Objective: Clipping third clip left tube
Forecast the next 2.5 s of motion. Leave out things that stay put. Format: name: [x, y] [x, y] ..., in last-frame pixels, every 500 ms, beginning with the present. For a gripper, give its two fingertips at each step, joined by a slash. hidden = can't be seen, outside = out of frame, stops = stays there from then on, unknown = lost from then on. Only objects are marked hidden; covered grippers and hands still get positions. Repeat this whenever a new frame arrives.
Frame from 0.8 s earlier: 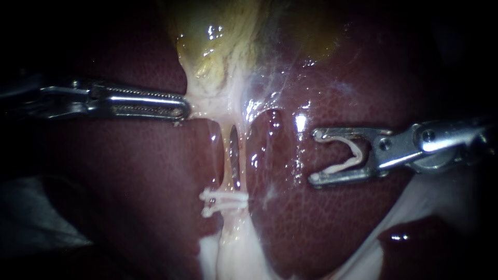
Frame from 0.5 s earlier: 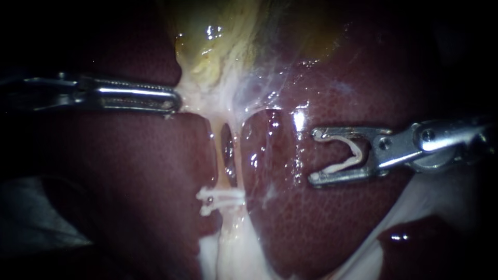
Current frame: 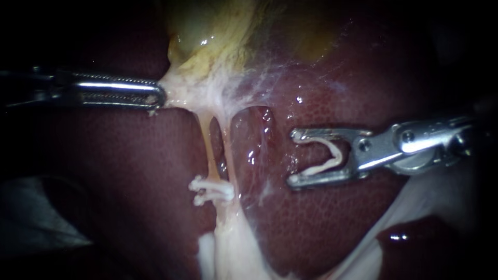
white surgical clip: [320, 156] [264, 158] [237, 157] [221, 155] [211, 152] [209, 148]
right gripper: [293, 135]/[289, 182] [238, 139]/[233, 184] [213, 139]/[206, 182] [195, 138]/[192, 178] [183, 140]/[182, 170] [178, 142]/[178, 158]

